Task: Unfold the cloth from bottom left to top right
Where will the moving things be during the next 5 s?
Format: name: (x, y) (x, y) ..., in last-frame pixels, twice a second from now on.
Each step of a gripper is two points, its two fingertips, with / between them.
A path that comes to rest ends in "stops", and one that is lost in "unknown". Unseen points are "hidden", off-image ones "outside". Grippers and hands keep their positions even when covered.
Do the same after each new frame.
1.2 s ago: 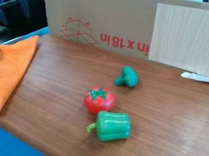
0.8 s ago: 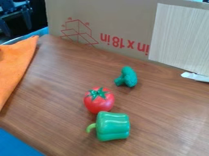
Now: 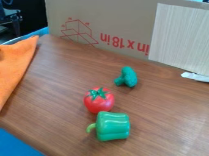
orange cloth: (12, 66) (12, 66) (12, 66) (12, 66) (12, 66) (12, 67) (12, 67) (13, 65) (15, 68) (23, 68) (30, 69)
black robot gripper: (0, 41)/(18, 36) (0, 38)/(11, 33) (0, 48)/(8, 43) (0, 58)/(4, 53) (0, 59)/(2, 56) (0, 58)/(0, 56) (0, 48)/(0, 46) (2, 36)/(6, 35) (19, 33)/(24, 32) (43, 41)/(49, 40) (68, 49)/(74, 48)

